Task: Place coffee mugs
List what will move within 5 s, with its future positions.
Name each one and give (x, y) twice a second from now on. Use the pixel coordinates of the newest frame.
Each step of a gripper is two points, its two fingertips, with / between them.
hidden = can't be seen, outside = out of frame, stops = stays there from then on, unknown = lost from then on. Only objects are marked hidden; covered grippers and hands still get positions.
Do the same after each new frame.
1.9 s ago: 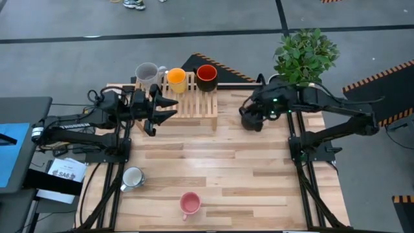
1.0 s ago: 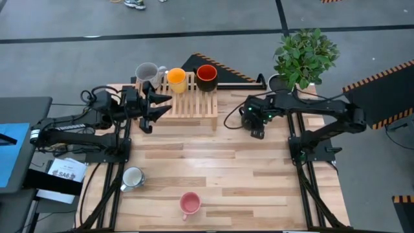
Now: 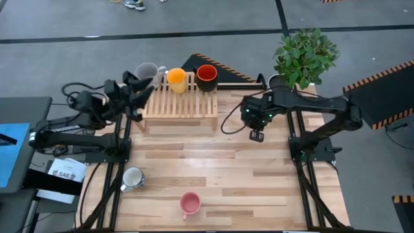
black mug: (250, 116) (220, 118) (207, 108) (206, 109) (205, 109) (205, 108) (205, 107) (205, 104) (205, 101) stops
robot's right gripper: (251, 127)/(251, 126) (220, 129)/(220, 128) (213, 116)/(213, 115) (210, 118)/(210, 117) (213, 116)/(212, 114) (213, 116)/(212, 113) (210, 114)/(210, 112) (210, 113)/(209, 111) (208, 113)/(206, 106) (206, 111)/(203, 102) (205, 107)/(203, 98)

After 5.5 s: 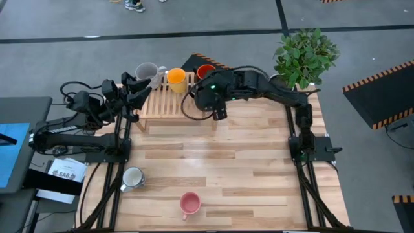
blue and white patterned mug: (133, 179) (133, 179) (133, 179) (133, 179) (133, 179) (134, 178) (138, 177) (141, 176) (147, 169) (162, 137) (176, 106)
robot's left gripper: (150, 80)/(151, 88) (153, 84)/(154, 92) (160, 92)/(160, 100) (160, 91)/(160, 99) (152, 143)/(151, 147) (132, 159)/(133, 165) (135, 165)/(135, 172) (135, 169)/(135, 170) (150, 151)/(150, 151) (164, 98)/(164, 98) (173, 95)/(173, 95)
robot's right gripper: (205, 103)/(203, 93) (228, 109)/(229, 100) (228, 108)/(230, 100) (227, 108)/(229, 99) stops

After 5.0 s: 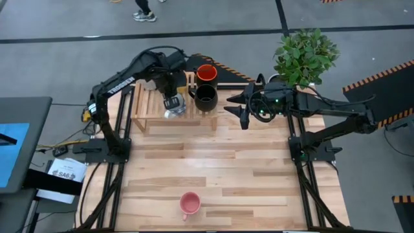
robot's left gripper: (173, 95)/(173, 95) (176, 90)/(176, 91) (177, 86)/(179, 91) (176, 76)/(179, 83) (178, 80)/(180, 87) (172, 102)/(172, 110) (172, 102)/(173, 109) (180, 133)/(180, 140) (179, 178)/(176, 186) (187, 188)/(187, 196) (188, 187)/(188, 195)

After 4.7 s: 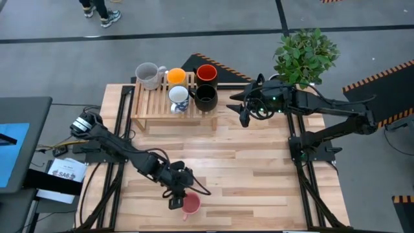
pink mug: (190, 204) (190, 204) (190, 201) (190, 198) (190, 197) (182, 196) (162, 154) (146, 110) (154, 103) stops
robot's left gripper: (188, 188)/(188, 196) (188, 190)/(188, 198) (189, 193)/(189, 201) (186, 183)/(185, 191) (186, 184)/(186, 192) (185, 186)/(185, 188) (153, 134)/(153, 135) (142, 101)/(142, 101) (148, 96)/(149, 96) (149, 92)/(150, 93) (149, 75)/(150, 77)
robot's right gripper: (226, 106)/(229, 98) (226, 106)/(229, 98) (226, 105)/(229, 97) (223, 106)/(226, 99) (224, 106)/(227, 99) (224, 106)/(227, 98) (223, 105)/(227, 97) (221, 101)/(224, 94) stops

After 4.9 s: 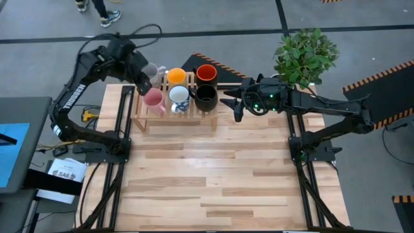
robot's left gripper: (148, 78)/(150, 80) (157, 79)/(157, 80) (164, 108)/(164, 108) (161, 122)/(161, 122) (157, 128)/(157, 128) (157, 130)/(157, 130) (160, 130)/(160, 130) (165, 140)/(165, 140) stops
robot's right gripper: (220, 99)/(224, 92) (220, 99)/(224, 93) (220, 99)/(223, 93) (221, 98)/(222, 97) (221, 106)/(221, 106) (220, 113)/(220, 113) (222, 126)/(222, 126) (238, 133)/(238, 133) (247, 133)/(247, 133) (254, 137)/(254, 137) (256, 139)/(256, 139)

